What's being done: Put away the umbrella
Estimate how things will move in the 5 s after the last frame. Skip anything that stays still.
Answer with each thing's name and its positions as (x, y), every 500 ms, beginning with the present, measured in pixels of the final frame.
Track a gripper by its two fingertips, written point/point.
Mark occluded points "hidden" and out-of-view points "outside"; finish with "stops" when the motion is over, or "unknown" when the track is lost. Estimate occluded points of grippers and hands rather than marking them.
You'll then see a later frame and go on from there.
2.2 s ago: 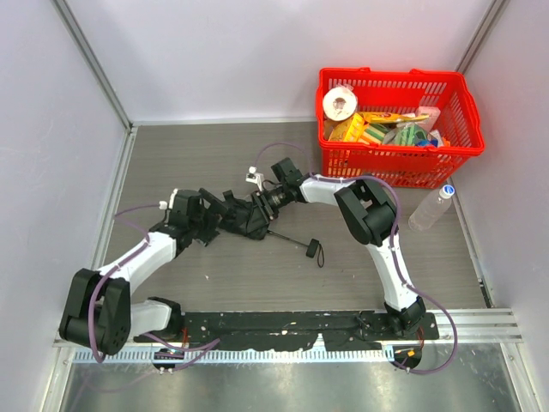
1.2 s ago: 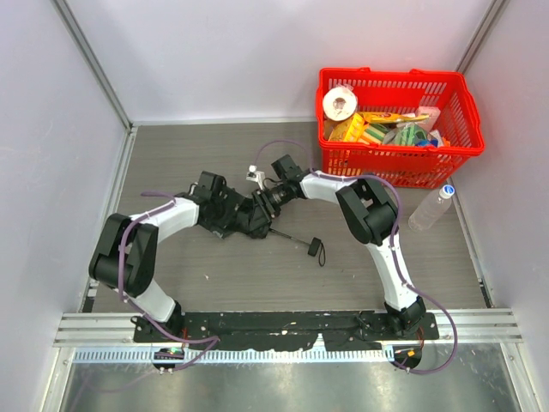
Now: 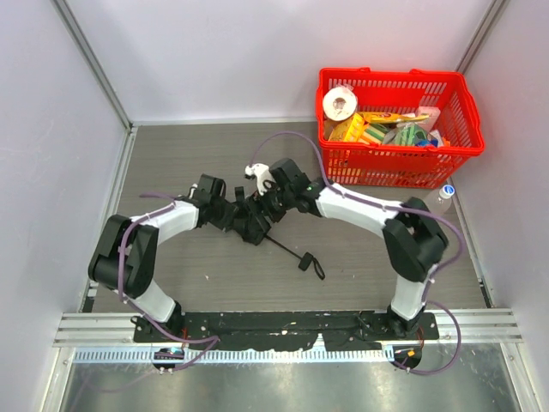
black folding umbrella: (256, 226) (248, 242) (244, 251) (243, 251) (248, 249) (256, 244) (258, 240) (256, 236) (255, 233) (256, 229) (258, 211)
robot's left gripper: (235, 225)/(240, 216) (225, 243)/(231, 233) (225, 250)/(231, 241) (224, 250)/(230, 241) (224, 248)/(229, 239) (222, 231)/(236, 207) (230, 230)/(245, 208) (231, 229)/(245, 206) (237, 226)/(249, 207) (241, 218)/(245, 212) (248, 202)/(251, 194)
robot's right gripper: (250, 230)/(263, 215) (250, 233)/(266, 214) (230, 262)/(241, 240) (227, 259)/(239, 239) (229, 250)/(235, 241) (243, 243)/(250, 236) (243, 239)/(250, 235) (239, 230)/(247, 225) (236, 226)/(244, 221) (236, 227)/(245, 220) (245, 211)/(265, 204)

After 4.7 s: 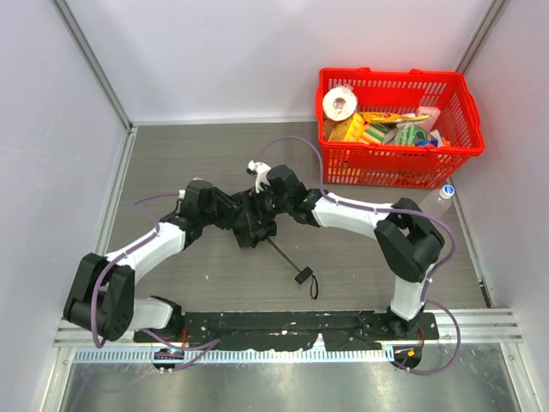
black folding umbrella: (256, 227) (260, 195) (260, 170) (257, 157) (259, 161) (263, 181) (262, 231) (252, 243) (254, 246) stops
robot's left gripper: (244, 214)/(248, 207) (244, 187)/(246, 179) (246, 162)/(243, 153) (242, 146)/(238, 138) (244, 145)/(239, 137) (252, 170)/(247, 161) (249, 223)/(252, 214) (233, 233)/(239, 225) (231, 235)/(238, 228) (238, 237)/(245, 229) (236, 240)/(243, 233)
robot's right gripper: (235, 224)/(250, 215) (273, 185)/(296, 185) (296, 190)/(316, 200) (270, 201)/(276, 224) (255, 205)/(255, 228) (253, 199)/(253, 199) (250, 174)/(250, 174) (246, 189)/(246, 189) (248, 206)/(248, 206) (260, 209)/(261, 209) (273, 207)/(274, 206)

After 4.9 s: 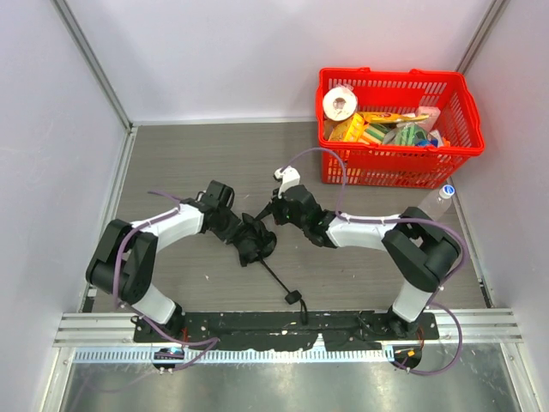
black folding umbrella: (257, 245) (257, 245) (257, 245) (256, 243) (255, 240) (253, 239) (255, 234) (256, 230) (258, 225) (259, 224) (258, 228)
robot's left gripper: (236, 240)/(243, 232) (236, 241)/(242, 234) (236, 241)/(242, 234) (234, 238)/(240, 230) (232, 235)/(244, 221) (218, 223)/(236, 202) (225, 227)/(242, 210) (224, 230)/(234, 208) (232, 219)/(242, 197) (236, 213)/(239, 207) (235, 216)/(241, 210)
robot's right gripper: (272, 206)/(272, 206) (264, 215)/(283, 203) (236, 249)/(252, 231) (241, 239)/(248, 232) (240, 238)/(247, 232) (240, 235)/(247, 230) (244, 231)/(249, 227) (244, 230)/(249, 228) (246, 224)/(250, 223) (245, 223)/(250, 221) (242, 228)/(251, 221)

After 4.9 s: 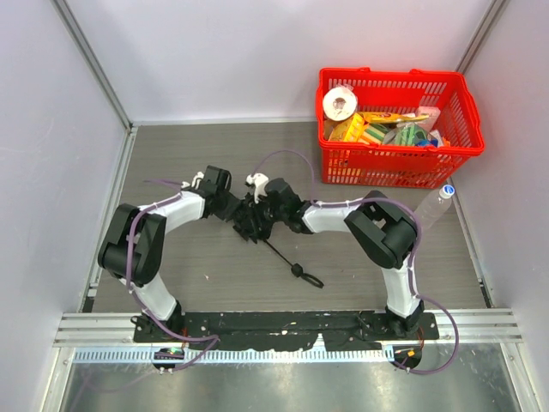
black folding umbrella: (258, 227) (254, 233) (253, 234) (254, 238) (255, 240) (255, 239) (253, 239) (244, 230) (243, 213) (247, 197) (250, 183)
robot's left gripper: (236, 216)/(241, 209) (234, 220)/(240, 213) (222, 229)/(242, 211) (225, 236)/(245, 217) (232, 230)/(247, 209) (239, 223)/(251, 207) (237, 227)/(245, 217) (227, 218)/(234, 209) (225, 192)/(230, 182) (234, 175)/(233, 163) (239, 175)/(235, 161)
robot's right gripper: (243, 227)/(251, 221) (240, 233)/(251, 223) (239, 232)/(245, 227) (241, 237)/(245, 236) (241, 233)/(244, 235) (243, 232)/(246, 233) (241, 239)/(246, 239) (247, 223)/(261, 222) (273, 203)/(287, 212) (258, 187)/(259, 205) (254, 180)/(247, 200)

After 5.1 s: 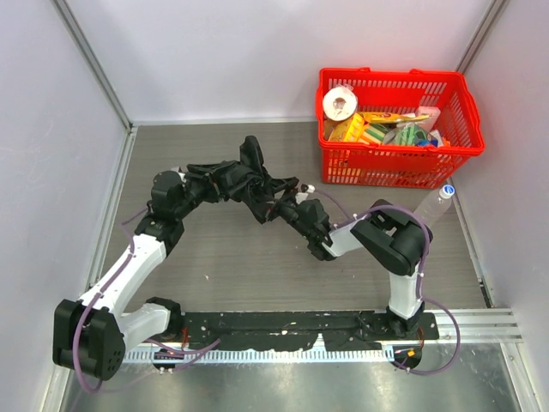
black folding umbrella: (250, 183) (250, 185) (257, 199) (244, 195) (237, 223) (236, 220) (238, 220) (240, 222) (249, 222) (260, 217) (260, 216)
robot's left gripper: (239, 175)/(235, 162) (241, 182)/(237, 168) (246, 193)/(244, 178) (229, 180)/(232, 168) (219, 200)/(229, 193) (219, 195)/(228, 187) (223, 195)/(231, 187) (225, 197)/(233, 189) (225, 202)/(241, 184) (232, 188)/(246, 179) (230, 182)/(246, 174)
robot's right gripper: (253, 177)/(245, 197) (248, 174)/(247, 176) (256, 196)/(256, 197) (279, 216)/(298, 221) (238, 215)/(258, 202) (222, 220)/(244, 205) (215, 220)/(235, 206) (220, 218)/(227, 213) (235, 219)/(242, 214) (249, 218)/(255, 214) (248, 212)/(254, 205)

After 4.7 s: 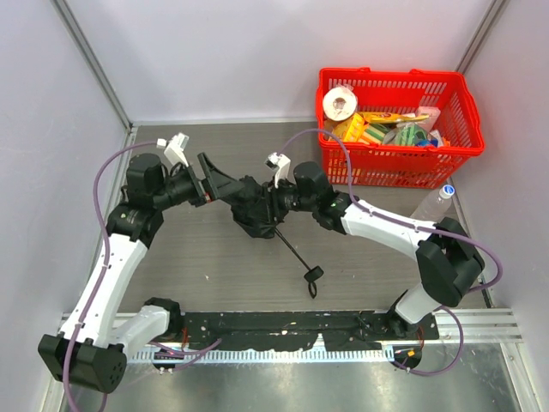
black folding umbrella: (261, 215) (260, 217) (256, 215) (249, 217) (247, 219) (247, 215) (241, 186) (235, 157) (233, 149) stops
robot's left gripper: (226, 190)/(242, 183) (232, 183)/(249, 175) (232, 191)/(246, 181) (240, 191)/(251, 180) (247, 187)/(250, 184) (247, 183)/(250, 179) (241, 166)/(243, 161) (213, 129)/(215, 124) (211, 124)/(210, 118) stops
robot's right gripper: (249, 213)/(256, 208) (249, 215)/(255, 209) (247, 210)/(253, 204) (241, 211)/(247, 205) (236, 214)/(242, 208) (241, 214)/(257, 206) (260, 204)/(280, 201) (242, 200)/(259, 202) (211, 204)/(227, 188) (216, 200)/(230, 179) (205, 190)/(213, 174)

